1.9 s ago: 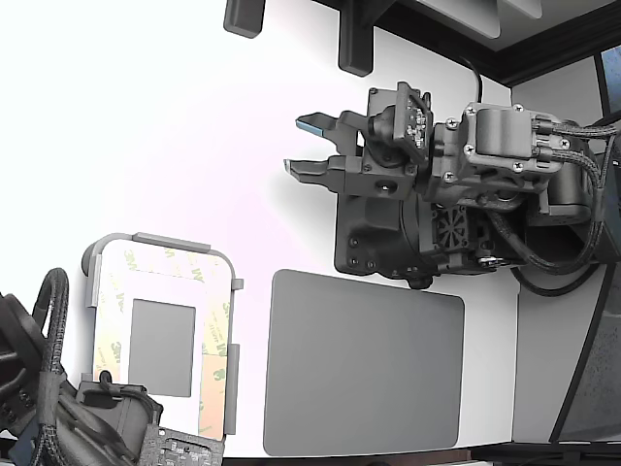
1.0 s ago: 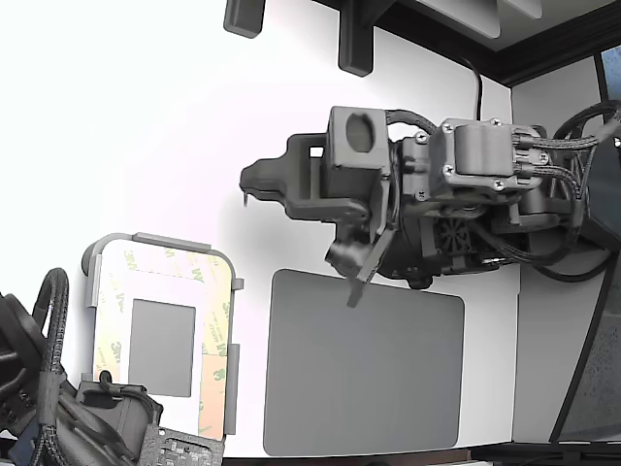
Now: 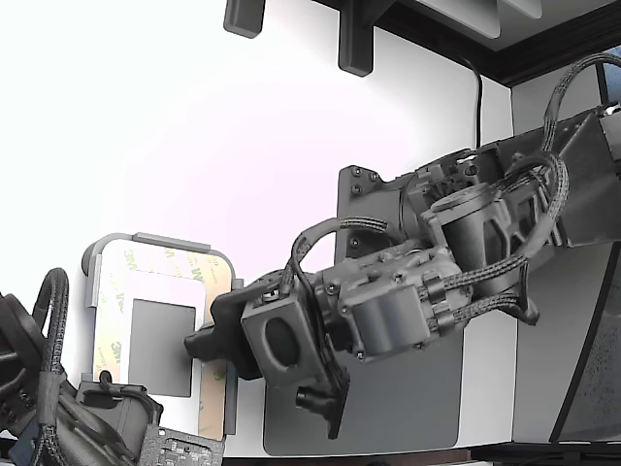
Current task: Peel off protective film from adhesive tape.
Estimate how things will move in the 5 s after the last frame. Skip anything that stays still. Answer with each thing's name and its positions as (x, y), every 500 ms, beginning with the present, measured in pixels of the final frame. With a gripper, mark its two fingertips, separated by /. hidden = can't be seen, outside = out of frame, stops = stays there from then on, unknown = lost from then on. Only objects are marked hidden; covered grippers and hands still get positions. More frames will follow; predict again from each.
right gripper: (185, 346)/(190, 347) (182, 385)/(187, 386) (180, 395)/(185, 396) (177, 405)/(182, 405) (175, 411)/(180, 411) (175, 410)/(180, 410) (176, 409)/(181, 409) (175, 411)/(180, 411) stops

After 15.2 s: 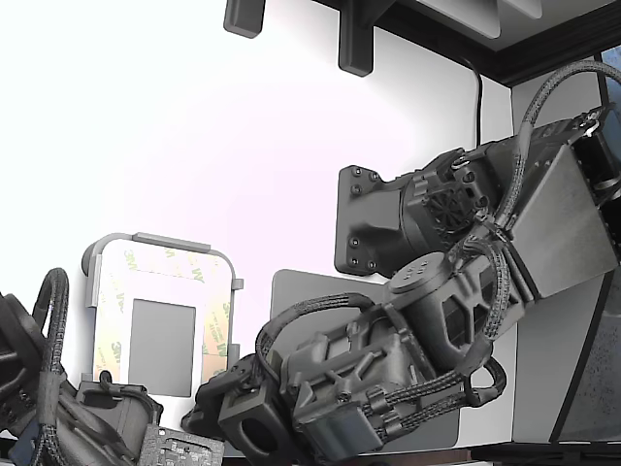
right gripper: (182, 425)/(187, 425) (186, 424)/(191, 424) (187, 423)/(192, 423) (187, 421)/(192, 421) (184, 418)/(189, 418) (182, 414)/(187, 414) (180, 412)/(185, 412) (187, 390)/(192, 389) (245, 330)/(245, 313) (273, 215)/(269, 232) (295, 122)/(287, 167)

